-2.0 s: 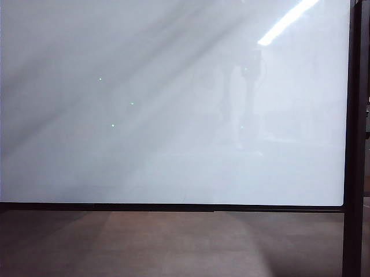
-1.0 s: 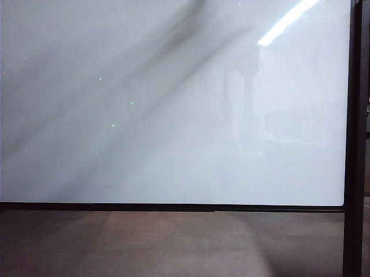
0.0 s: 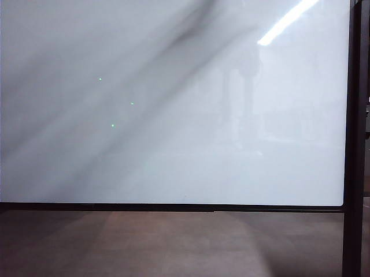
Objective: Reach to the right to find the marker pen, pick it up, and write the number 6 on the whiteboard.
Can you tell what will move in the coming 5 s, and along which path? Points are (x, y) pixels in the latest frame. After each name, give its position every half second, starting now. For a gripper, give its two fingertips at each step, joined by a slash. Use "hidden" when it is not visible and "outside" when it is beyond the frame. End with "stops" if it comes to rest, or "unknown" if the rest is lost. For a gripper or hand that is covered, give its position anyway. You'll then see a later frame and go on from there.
white marker pen: hidden hidden hidden hidden (222, 3) hidden hidden hidden hidden hidden (238, 4)
right gripper: outside outside outside outside (225, 5)/(227, 1) outside outside outside outside outside (240, 10)/(242, 3)

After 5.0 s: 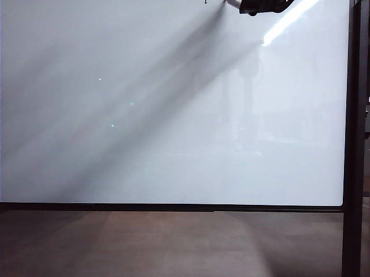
white marker pen: (238, 4) hidden (224, 5) (222, 3) (222, 3) (224, 4) (230, 4) (236, 3) (238, 2) hidden hidden
right gripper: (240, 10)/(242, 3) outside (228, 9)/(231, 2) (224, 8)/(227, 2) (225, 8)/(228, 2) (227, 9)/(230, 2) (233, 9)/(236, 2) (238, 9)/(241, 2) (241, 8)/(243, 1) outside outside

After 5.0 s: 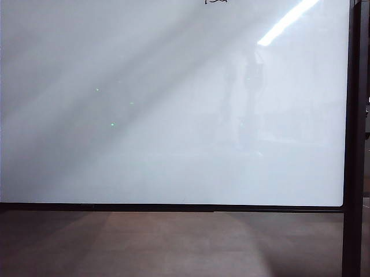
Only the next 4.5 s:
white marker pen: hidden hidden hidden (357, 27) (357, 27) (357, 27) (357, 28) (358, 28) (366, 30) hidden

